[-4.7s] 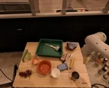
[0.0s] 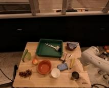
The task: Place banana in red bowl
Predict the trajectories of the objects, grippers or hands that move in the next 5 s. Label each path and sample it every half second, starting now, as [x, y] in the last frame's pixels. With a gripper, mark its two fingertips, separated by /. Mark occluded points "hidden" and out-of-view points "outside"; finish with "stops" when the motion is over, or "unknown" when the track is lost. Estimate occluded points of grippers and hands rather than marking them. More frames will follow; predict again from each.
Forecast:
yellow banana: [72, 63] [72, 63] [72, 63] [72, 63] [72, 63] [72, 64] [73, 63] [73, 62] [73, 61] [72, 60] [72, 59]
robot's right gripper: [85, 71]/[79, 59] [84, 71]/[77, 60] [82, 70]/[75, 60] [80, 69]/[72, 59] [79, 69]/[71, 60] [77, 67]/[72, 62] [76, 65]/[75, 64] [77, 64]/[77, 63] [77, 62]/[76, 61] [76, 60]/[75, 59] [78, 61]/[74, 56]

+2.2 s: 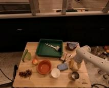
yellow banana: [72, 63] [73, 64] [73, 63] [73, 62] [73, 61] [72, 59] [72, 58] [72, 59] [71, 60] [70, 61] [70, 62]
robot's right gripper: [79, 69]/[71, 60] [77, 66]/[74, 63] [77, 65]/[76, 64] [77, 63]/[77, 62] [76, 61]/[76, 60] [76, 60]/[75, 58] [78, 61]/[72, 54] [79, 60]/[70, 52] [77, 59]/[68, 51] [78, 59]/[69, 51] [77, 58]/[68, 51]

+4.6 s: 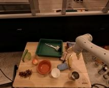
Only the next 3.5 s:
robot's right gripper: [78, 59]/[68, 51] [77, 59]/[68, 52] [77, 61]/[67, 55] [77, 64]/[68, 57] [76, 66]/[67, 59] [74, 65]/[69, 61] [72, 63]/[71, 63] [72, 61]/[72, 60]

